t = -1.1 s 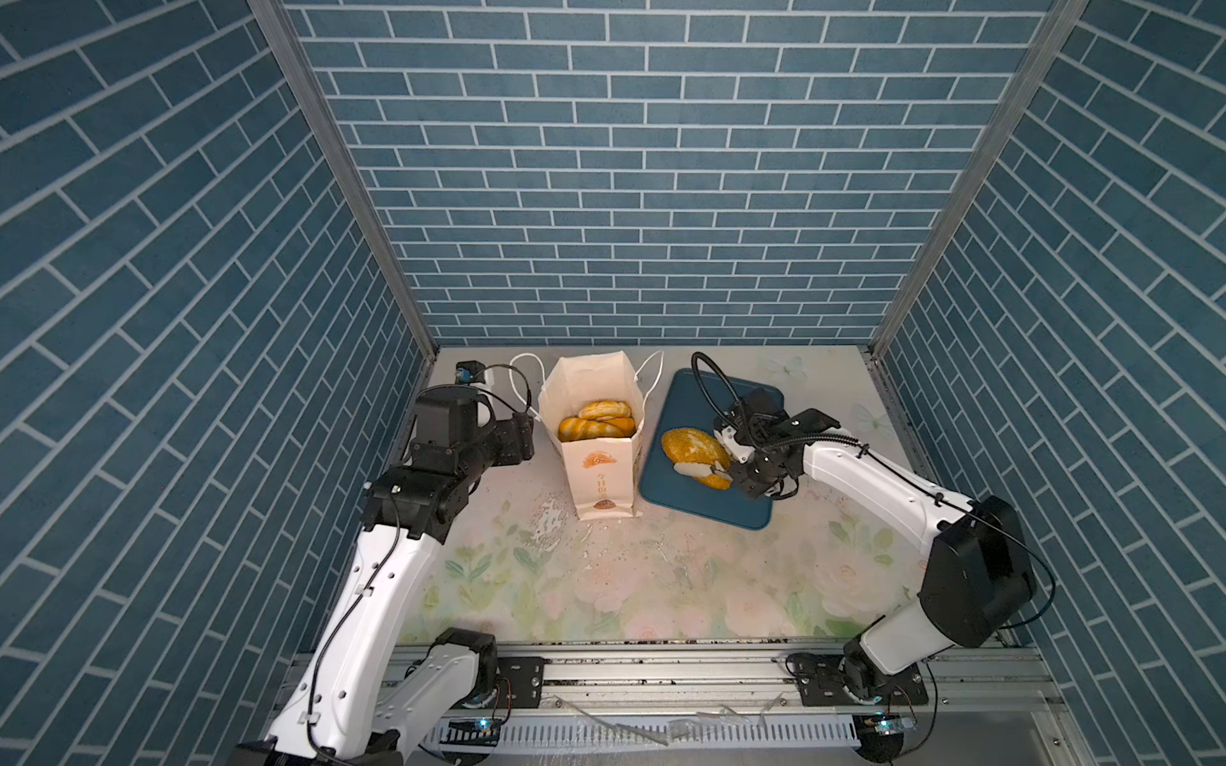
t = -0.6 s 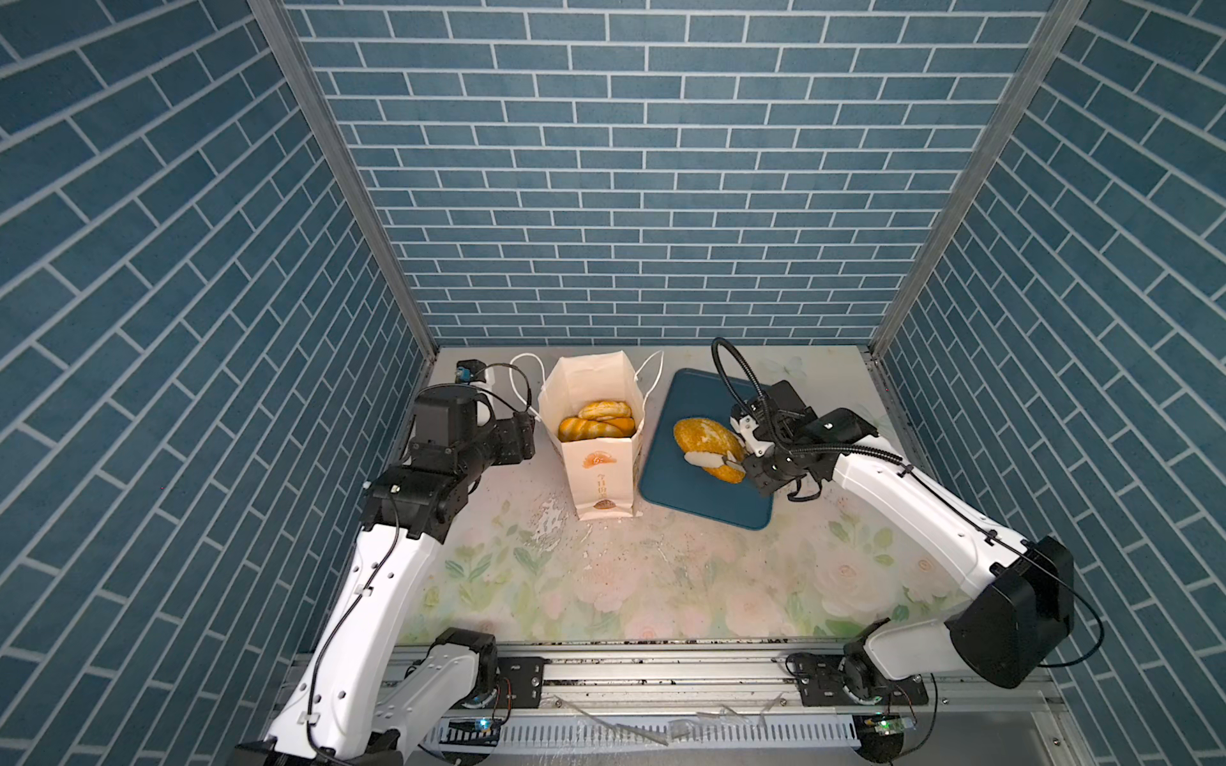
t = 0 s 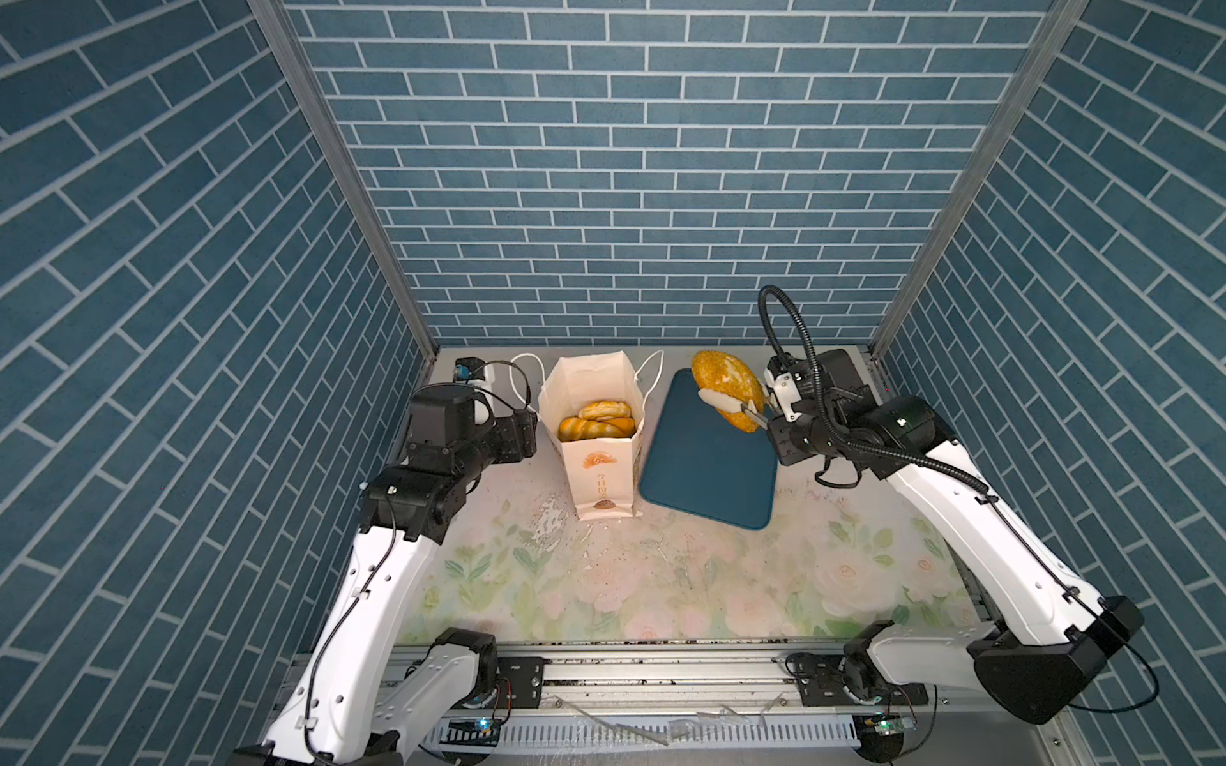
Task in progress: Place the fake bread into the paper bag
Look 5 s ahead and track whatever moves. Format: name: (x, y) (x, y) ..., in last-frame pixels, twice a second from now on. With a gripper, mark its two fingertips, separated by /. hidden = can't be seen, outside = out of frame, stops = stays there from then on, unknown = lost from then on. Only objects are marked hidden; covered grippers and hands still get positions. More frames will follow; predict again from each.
golden oval bread loaf: (730, 389) (719, 326) (661, 295) (608, 319) (587, 367) (590, 388) (593, 400) (595, 414) stops
metal tongs with white tips: (745, 406) (737, 352) (685, 326) (637, 346) (616, 389) (621, 408) (622, 409) (624, 402) (649, 369) (739, 331) (834, 378)
robot's left gripper: (493, 420)/(535, 416) (499, 416)/(539, 411) (501, 419)/(541, 413) (505, 416)/(544, 409) (502, 421)/(541, 414) (503, 422)/(542, 415) (502, 422)/(541, 415) (502, 422)/(541, 415) (487, 423)/(529, 417) (454, 437)/(501, 428) (439, 454)/(485, 441)
robot's right gripper: (771, 434)/(789, 427) (784, 381)/(806, 374) (720, 359)/(739, 347) (668, 376)/(685, 362) (648, 419)/(663, 406) (649, 433)/(665, 421) (654, 438)/(670, 425) (652, 431)/(672, 414) (669, 397)/(690, 381) (762, 364)/(786, 354) (843, 406)/(867, 404)

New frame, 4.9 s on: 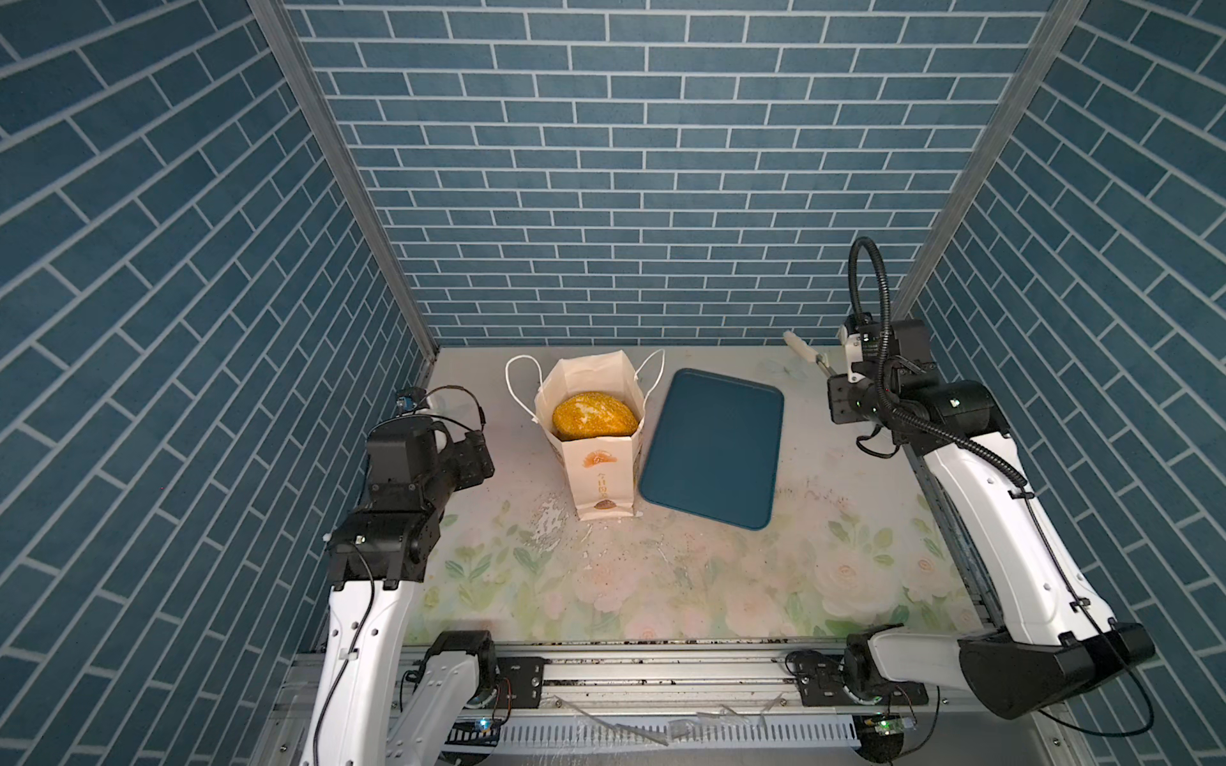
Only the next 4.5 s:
metal tongs with white tips: (830, 364) (848, 432) (830, 469) (823, 482) stops
robot's left gripper: (435, 449)/(482, 437) (452, 464)/(496, 451) (456, 463)/(500, 451) (458, 461)/(501, 448) (458, 459)/(501, 448) (451, 462)/(494, 450) (433, 468)/(475, 452) (452, 456)/(500, 445) (469, 455)/(517, 451) (469, 453)/(516, 448)
robot's right gripper: (835, 391)/(859, 388) (841, 460)/(863, 460) (829, 492)/(851, 493) (818, 506)/(839, 509) (813, 502)/(842, 507) (826, 463)/(879, 472) (820, 475)/(870, 483) (812, 460)/(860, 465) (820, 449)/(869, 457) (820, 451)/(869, 459)

